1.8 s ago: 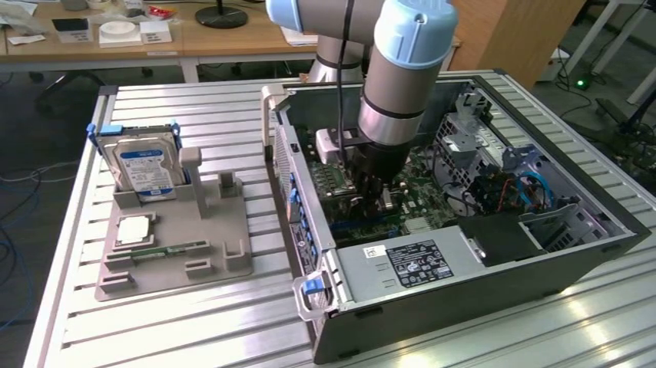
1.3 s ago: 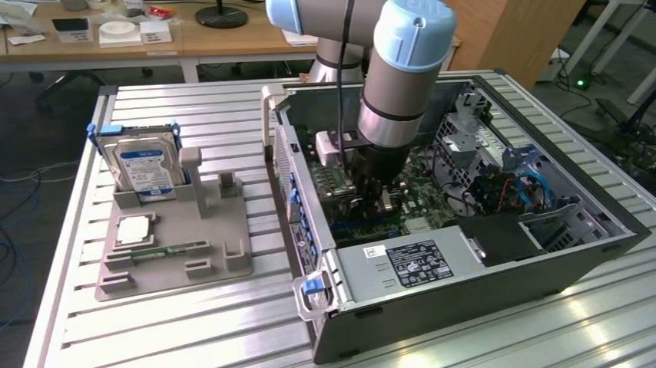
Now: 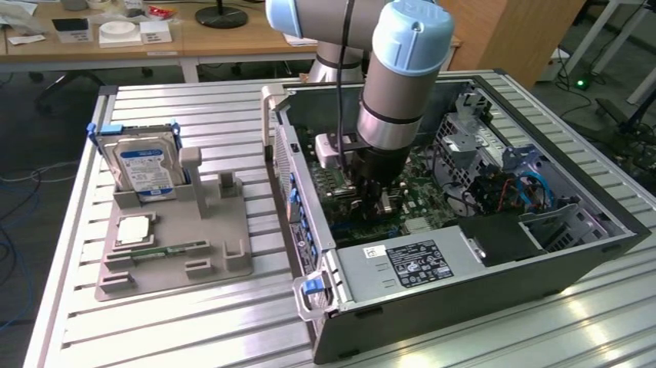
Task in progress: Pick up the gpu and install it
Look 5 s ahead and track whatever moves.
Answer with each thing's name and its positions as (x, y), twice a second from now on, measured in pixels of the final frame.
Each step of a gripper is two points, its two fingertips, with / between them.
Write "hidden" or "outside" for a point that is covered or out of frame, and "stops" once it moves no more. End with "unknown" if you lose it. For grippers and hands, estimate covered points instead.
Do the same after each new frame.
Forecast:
gripper: (359, 214)/(363, 223) (360, 211)/(364, 221) (362, 204)/(367, 216) (365, 196)/(370, 209) (367, 188)/(373, 201) (369, 190)/(372, 198) (370, 193)/(370, 194) (370, 193)/(370, 194) (370, 193)/(370, 194) (370, 193)/(370, 194) (365, 194)/(365, 194)

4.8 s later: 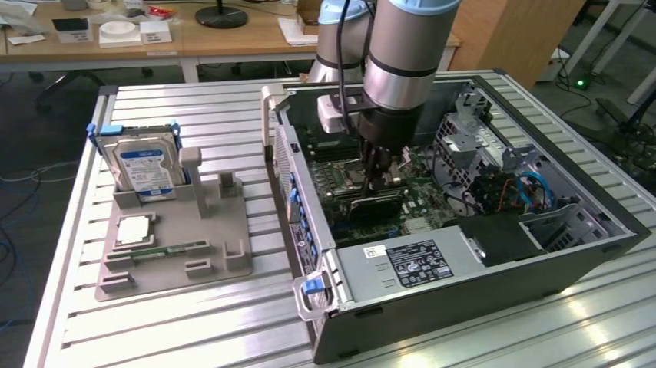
gripper: (369, 194)/(370, 194) (360, 195)/(360, 195) (348, 196)/(348, 196) (332, 195)/(332, 195) (327, 193)/(327, 193) (322, 191)/(322, 191) (320, 192)/(320, 192) (318, 193)/(318, 193) (317, 195)/(317, 195) (320, 194)/(320, 194) (328, 194)/(328, 194)

